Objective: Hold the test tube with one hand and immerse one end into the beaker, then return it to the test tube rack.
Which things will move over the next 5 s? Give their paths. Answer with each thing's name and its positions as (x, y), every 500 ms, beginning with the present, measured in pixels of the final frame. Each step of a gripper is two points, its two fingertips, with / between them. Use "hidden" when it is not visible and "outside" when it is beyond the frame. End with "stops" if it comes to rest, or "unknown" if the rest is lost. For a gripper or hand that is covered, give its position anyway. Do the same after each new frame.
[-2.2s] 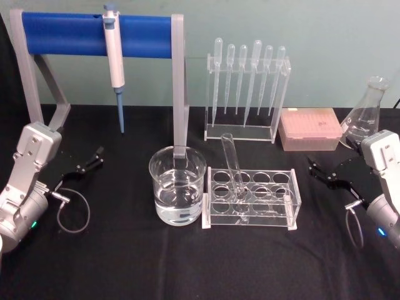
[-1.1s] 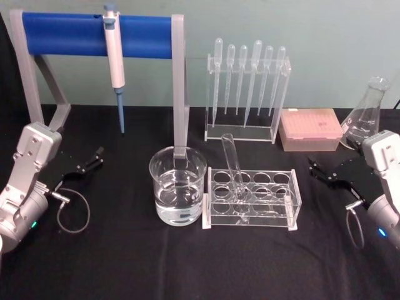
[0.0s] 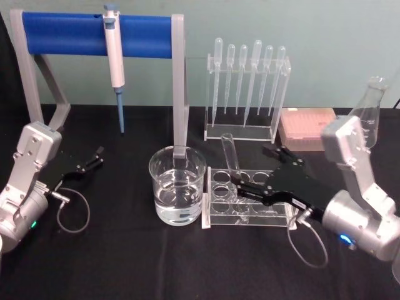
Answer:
clear glass test tube: (236, 178) (236, 178) (236, 178) (239, 167) (246, 146) (250, 137) stops
robot's right gripper: (233, 179)/(263, 152) (214, 176)/(239, 148) (218, 168)/(233, 152) (224, 158)/(231, 151) (240, 124)/(247, 118) (242, 120)/(250, 114) stops

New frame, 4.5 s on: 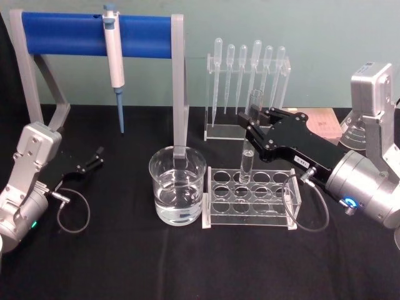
clear glass test tube: (250, 137) (250, 137) (250, 137) (250, 137) (225, 128) (200, 119) (180, 119) (180, 157) (182, 169) stops
robot's right gripper: (242, 121)/(250, 114) (242, 121)/(250, 114) (242, 121)/(250, 114) (242, 121)/(250, 114) (242, 121)/(249, 114) (206, 95)/(214, 87) (166, 103)/(173, 96) (169, 144)/(176, 137) (171, 157)/(178, 150) stops

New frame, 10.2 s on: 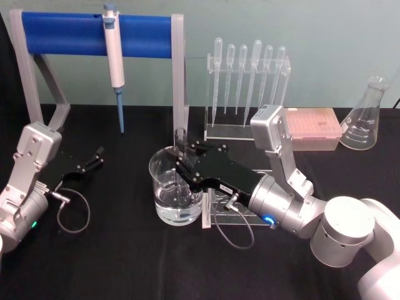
clear glass test tube: (182, 168) (182, 168) (182, 168) (182, 168) (182, 168) (182, 168) (182, 168) (182, 168) (182, 168) (182, 163) (197, 123)
robot's right gripper: (171, 156)/(178, 149) (171, 156)/(178, 149) (171, 156)/(178, 149) (171, 156)/(178, 149) (171, 156)/(178, 149) (171, 156)/(178, 149) (171, 156)/(178, 149) (171, 156)/(178, 149) (171, 156)/(178, 149) (171, 154)/(178, 148) (180, 107)/(188, 99)

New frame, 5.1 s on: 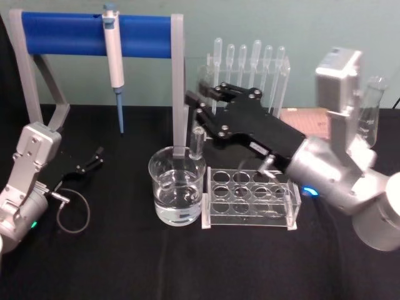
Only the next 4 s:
clear glass test tube: (201, 113) (249, 135) (254, 151) (250, 162) (245, 174) stops
robot's right gripper: (190, 99)/(198, 90) (245, 124)/(253, 117) (246, 136)/(254, 130) (243, 147)/(251, 140) (237, 162)/(244, 155) (231, 169)/(249, 154) (256, 186)/(292, 161) (317, 168)/(358, 150) (318, 176)/(358, 161)

